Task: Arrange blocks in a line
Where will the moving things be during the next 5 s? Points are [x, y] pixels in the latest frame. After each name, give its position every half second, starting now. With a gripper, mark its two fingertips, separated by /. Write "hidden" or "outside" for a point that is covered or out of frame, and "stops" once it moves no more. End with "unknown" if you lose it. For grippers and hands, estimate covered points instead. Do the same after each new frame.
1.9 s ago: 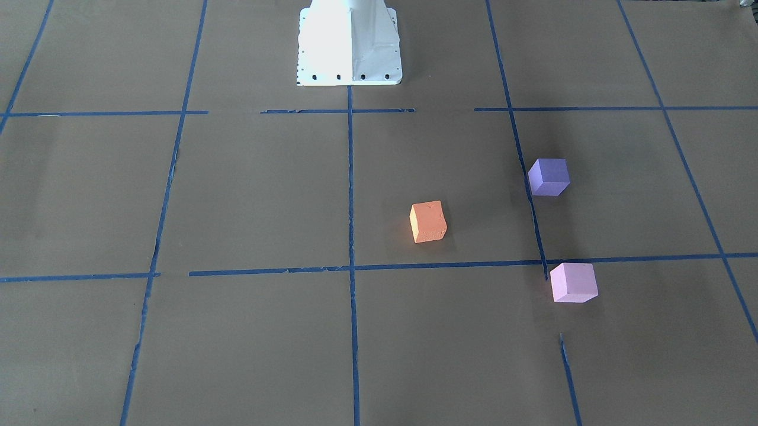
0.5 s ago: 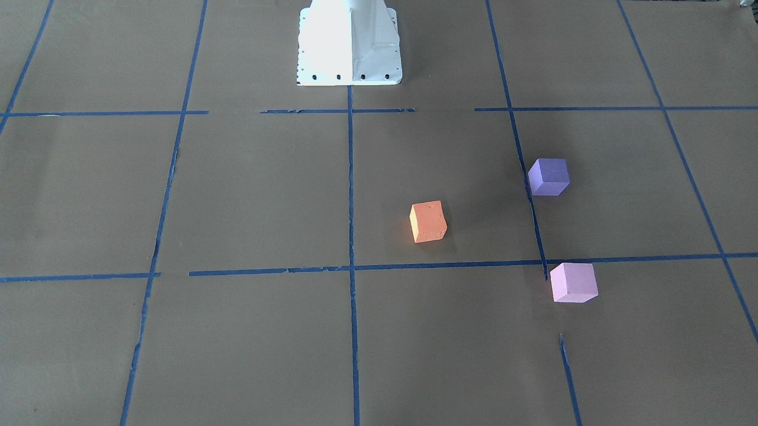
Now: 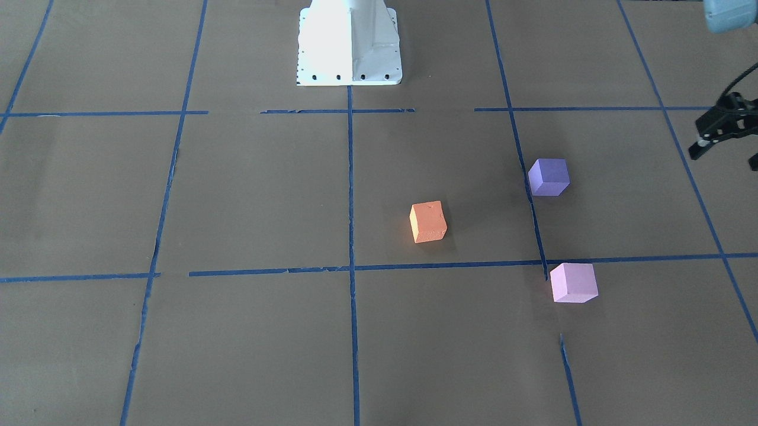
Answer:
orange block: [428, 221] [428, 221] [428, 221] [428, 221] [428, 221] [428, 221] [435, 217] [453, 205] [471, 193] [497, 194] [531, 211]
robot's left gripper: [701, 162]/[646, 151] [558, 155]/[508, 147] [484, 170]/[437, 170] [462, 202]/[417, 207] [456, 218]/[414, 225] [452, 220]/[410, 226] [448, 223]/[408, 228] [435, 216]/[410, 219] [458, 173]/[430, 175] [523, 201]/[497, 201] [558, 217]/[533, 220]

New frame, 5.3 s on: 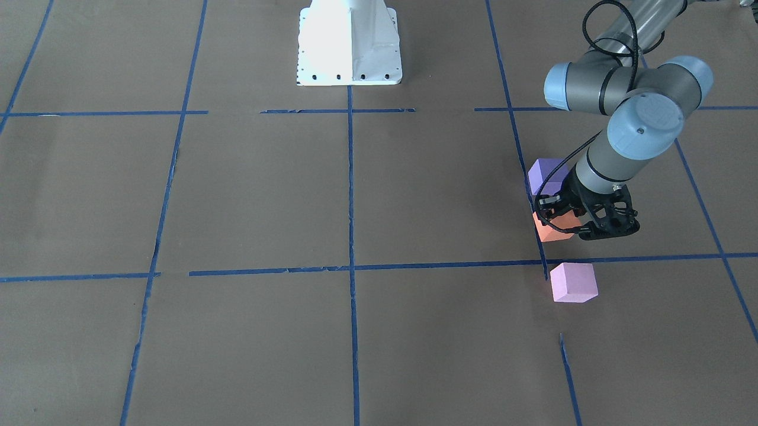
robot's left gripper: [568, 223]/[544, 226] [577, 221]/[555, 224] [576, 223]/[554, 225] [578, 223]/[550, 225] [584, 220]/[543, 223] [598, 196]/[551, 197] [730, 194]/[666, 185] outside outside outside outside

